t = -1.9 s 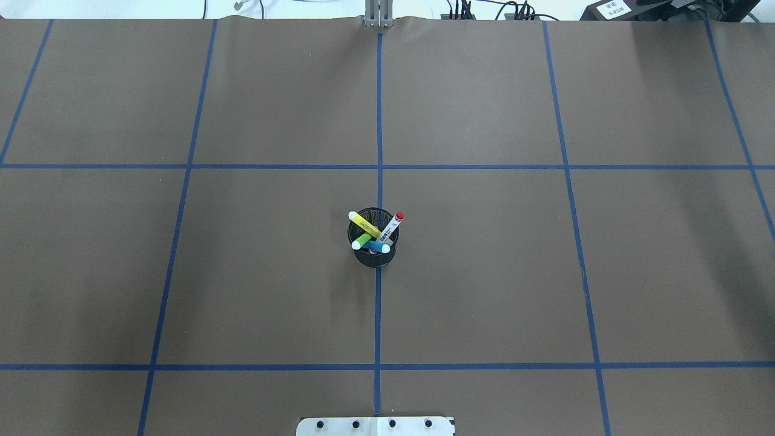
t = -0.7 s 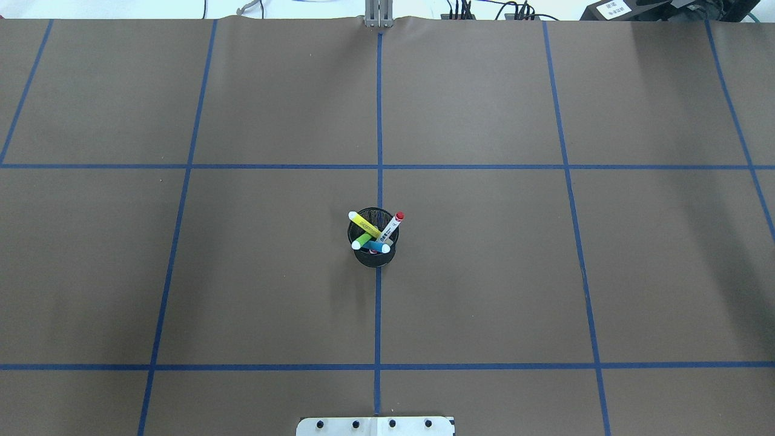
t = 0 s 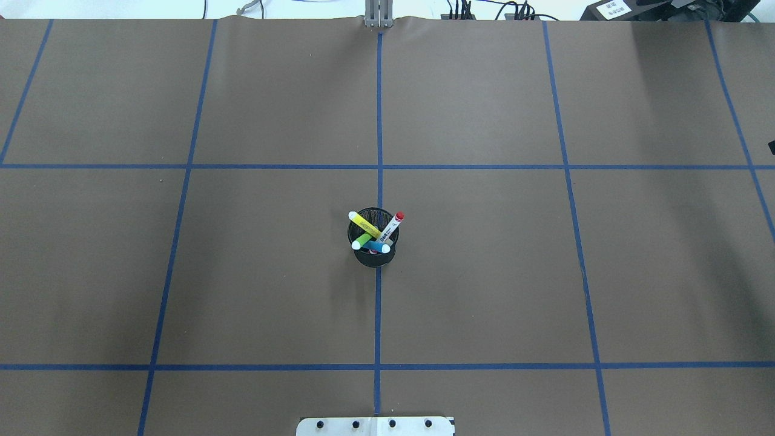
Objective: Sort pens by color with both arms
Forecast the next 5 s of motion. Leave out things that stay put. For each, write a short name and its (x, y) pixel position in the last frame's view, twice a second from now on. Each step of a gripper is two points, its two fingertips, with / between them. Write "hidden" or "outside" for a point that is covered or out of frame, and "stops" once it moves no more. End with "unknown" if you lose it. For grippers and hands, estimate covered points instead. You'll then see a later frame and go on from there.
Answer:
blue pen: (375, 246) (375, 246) (375, 246) (375, 246) (375, 246) (375, 246) (375, 246) (375, 246) (377, 242) (381, 234) (385, 225)
green pen: (366, 239) (366, 239) (366, 239) (366, 239) (366, 239) (366, 239) (366, 239) (366, 239) (368, 236) (375, 229) (381, 221)
yellow pen: (369, 228) (369, 228) (369, 228) (369, 228) (369, 228) (369, 228) (369, 228) (369, 228) (372, 228) (380, 230) (388, 232)
robot's right gripper: (772, 149)/outside (658, 144)/(696, 153) (509, 152)/(551, 169) (412, 211)/(456, 227) (372, 246)/(415, 260) (369, 244)/(408, 256) (372, 241)/(409, 253) (365, 242)/(397, 252) (364, 243)/(390, 251) (374, 245)/(383, 247) (389, 226)/(397, 229)

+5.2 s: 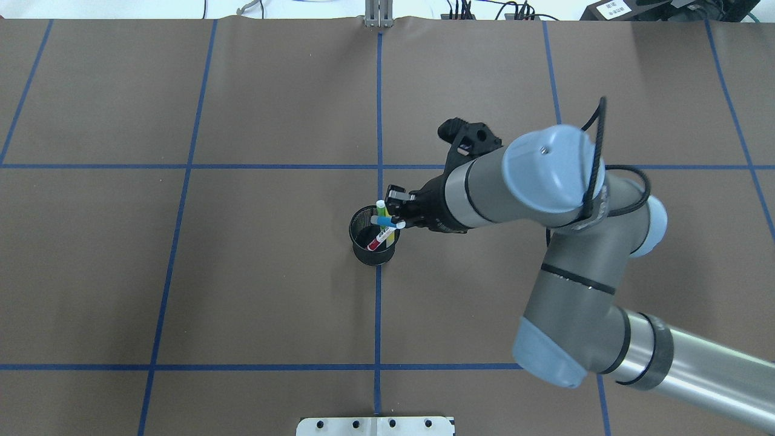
black mesh pen cup: (374, 235) (372, 219) stops
blue pen: (386, 223) (425, 182) (469, 129) (479, 96) (447, 92) (435, 110) (430, 125) stops
yellow pen: (390, 233) (382, 217) (373, 213) stops
robot's left gripper: outside outside outside outside outside outside outside outside outside (100, 142)/(145, 124) (260, 197)/(308, 170)
robot's right gripper: (401, 211)/(410, 215) (448, 161)/(457, 166) (481, 126)/(490, 130) (483, 90)/(492, 93) (445, 93)/(453, 94) (433, 114)/(440, 115) (431, 130)/(438, 131) (428, 133)/(442, 134) (416, 132)/(459, 133) (483, 129)/(526, 130) (564, 120)/(605, 125)

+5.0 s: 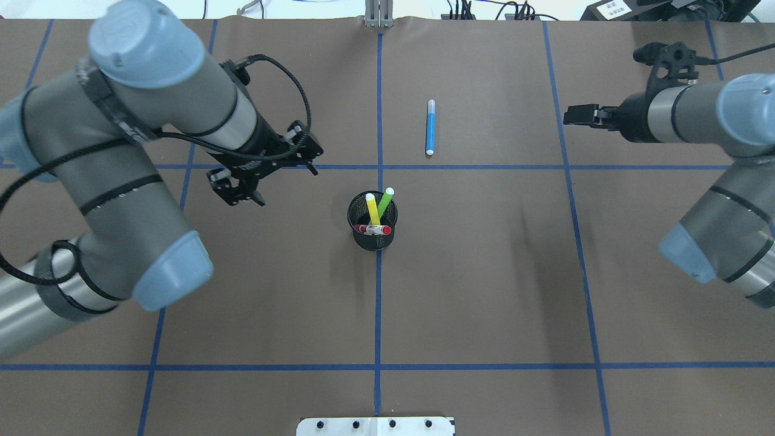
green pen: (384, 206) (384, 206) hidden hidden hidden hidden hidden hidden hidden (361, 212) (361, 212)
robot's left gripper: (263, 199)/(312, 172) (330, 222)/(376, 194) (379, 218)/(419, 193) (369, 232)/(406, 214) (362, 240)/(396, 224) (363, 240)/(390, 227) (366, 238)/(383, 230) (372, 235)/(381, 231) (380, 226)/(389, 222) (367, 201)/(377, 196) (370, 123)/(380, 118)
robot's right gripper: (567, 119)/(608, 125) (617, 122)/(657, 126) (621, 125)/(662, 129) (622, 126)/(662, 130) (622, 126)/(662, 130) (622, 125)/(662, 129) (622, 123)/(662, 128) (622, 121)/(662, 125) (620, 119)/(660, 123) stops

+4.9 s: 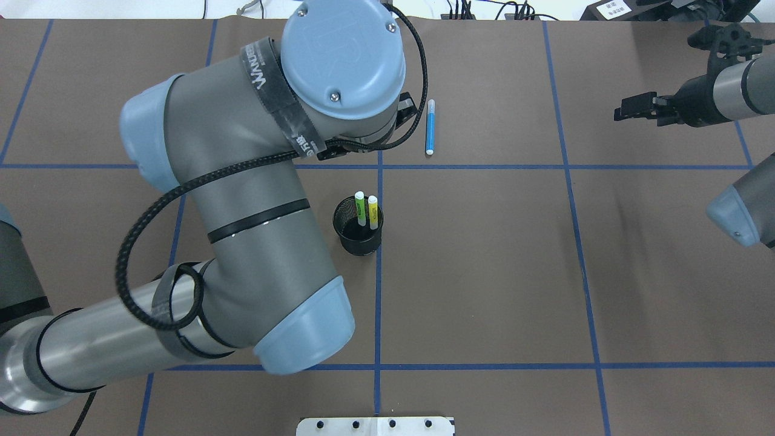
robot's left gripper: (364, 140)/(374, 135) (385, 90)/(393, 86) (378, 86)/(386, 83) (387, 98)/(394, 95) (393, 108)/(401, 105) (385, 113)/(418, 104) (370, 106)/(413, 97) (272, 94)/(318, 88) (143, 97)/(189, 94) (68, 107)/(114, 109) (44, 112)/(91, 117)
robot's right gripper: (617, 116)/(657, 121) (615, 114)/(655, 119) (613, 112)/(653, 117) (613, 112)/(654, 117) (613, 113)/(654, 118) (612, 112)/(652, 117) (573, 97)/(612, 107) (498, 85)/(538, 105) (419, 105)/(464, 124) (359, 148)/(407, 151) (344, 168)/(384, 149)

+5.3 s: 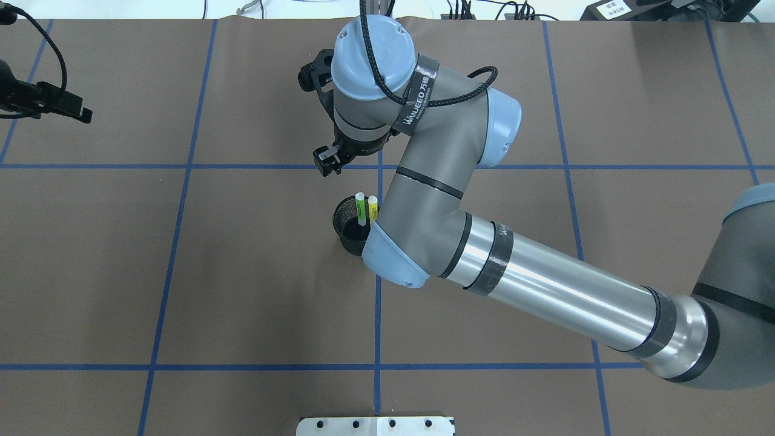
green pen: (361, 212) (361, 212) (361, 212) (360, 208) (359, 193) (354, 163) hidden hidden hidden hidden (397, 115)
robot's left gripper: (42, 112)/(89, 117) (23, 125)/(71, 128) (18, 129)/(66, 131) (16, 127)/(64, 130) (16, 127)/(64, 129) (16, 126)/(64, 129) (17, 125)/(65, 128) (17, 126)/(65, 128) (16, 129)/(65, 130) (18, 127)/(66, 128) (22, 124)/(70, 125)
robot's right gripper: (339, 171)/(375, 148) (338, 200)/(368, 174) (341, 209)/(364, 188) (348, 205)/(357, 196) (350, 190)/(357, 184) (343, 157)/(351, 151) (349, 102)/(358, 98) (356, 70)/(365, 68) (366, 76)/(374, 73) (376, 95)/(383, 93) (369, 104)/(393, 96)

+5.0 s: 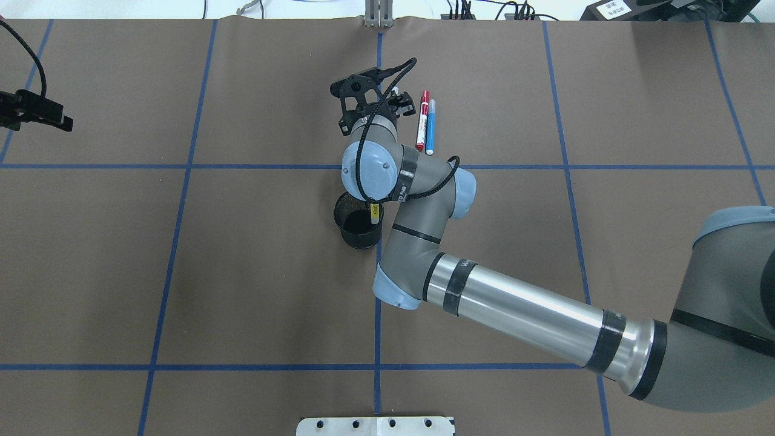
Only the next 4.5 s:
robot's left gripper: (22, 123)/(70, 125) (62, 108)/(112, 102) (180, 134)/(231, 124) (284, 174)/(334, 161) (338, 202)/(388, 191) (357, 198)/(404, 190) (356, 197)/(394, 192) (362, 200)/(385, 196) (370, 202)/(379, 201) (375, 202)/(384, 200)
robot's right gripper: (368, 105)/(393, 97) (384, 105)/(427, 91) (493, 102)/(537, 92) (603, 102)/(647, 100) (631, 112)/(676, 111) (635, 115)/(680, 113) (634, 117)/(679, 115) stops

